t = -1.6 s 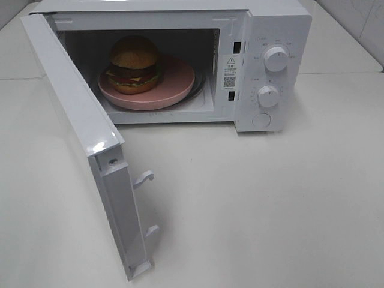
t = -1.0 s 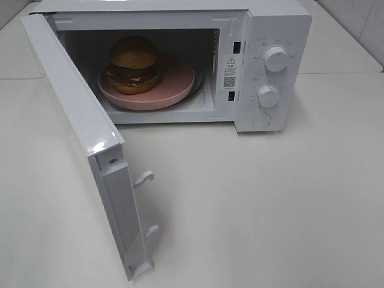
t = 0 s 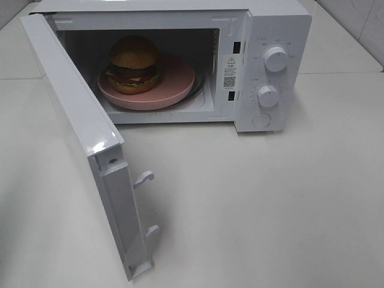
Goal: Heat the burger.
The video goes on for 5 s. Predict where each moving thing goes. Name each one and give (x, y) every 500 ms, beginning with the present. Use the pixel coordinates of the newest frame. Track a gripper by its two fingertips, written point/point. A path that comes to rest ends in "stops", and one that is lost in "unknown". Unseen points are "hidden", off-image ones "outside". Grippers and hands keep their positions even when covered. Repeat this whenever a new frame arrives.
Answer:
white microwave door: (84, 137) (84, 137) (84, 137) (107, 125) (139, 92) (145, 82) (145, 79) stops
left gripper: outside outside (20, 89)/(22, 94) (55, 94)/(58, 99) (105, 83)/(108, 88) (153, 76)/(156, 81) (188, 72)/(193, 76) (209, 67)/(214, 70) (232, 64)/(235, 71) (262, 70)/(255, 98) (252, 89)/(242, 128)

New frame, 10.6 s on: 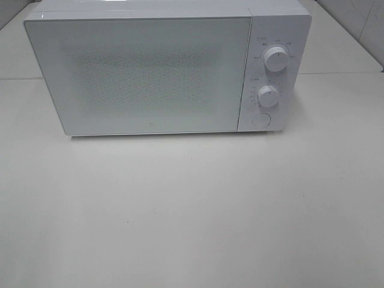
right gripper: outside outside outside outside outside (352, 79)/(383, 84) (315, 89)/(361, 92) (277, 100)/(339, 101) (253, 99)/(312, 98) (248, 97)/(304, 95) (244, 95)/(298, 94)

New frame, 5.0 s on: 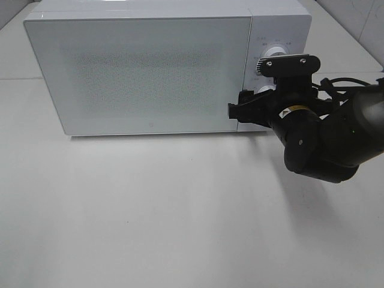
right gripper: (244, 95)/(298, 94) (251, 95)/(289, 95) (258, 94)/(280, 96) (263, 88)/(275, 104) (268, 86)/(268, 107) (267, 83)/(269, 111) (266, 79)/(270, 116) (264, 78)/(272, 123) (261, 70)/(272, 118) (259, 61)/(271, 95) (270, 74)/(278, 87)

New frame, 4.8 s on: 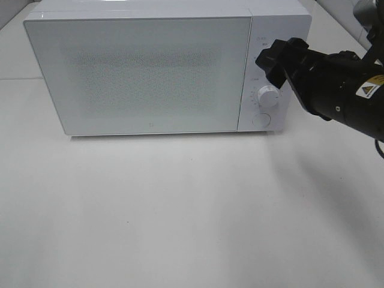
right gripper: (260, 62)/(272, 80) (286, 91)/(287, 99) (353, 126)/(356, 136) outside outside outside outside outside outside outside outside

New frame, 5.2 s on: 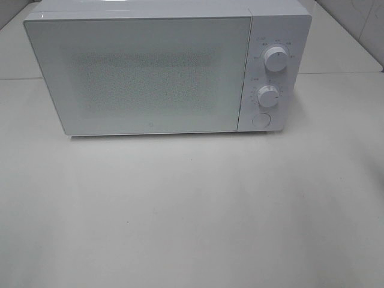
white microwave door: (145, 76) (145, 76) (145, 76) (145, 76) (145, 76) (145, 76) (145, 76) (145, 76) (145, 76) (136, 88) (119, 111)
right gripper: outside outside outside (282, 126)/(283, 132) (273, 123)/(274, 128) (264, 119)/(265, 125) (259, 117)/(260, 123) (259, 117)/(259, 123) (258, 117)/(258, 122) stops

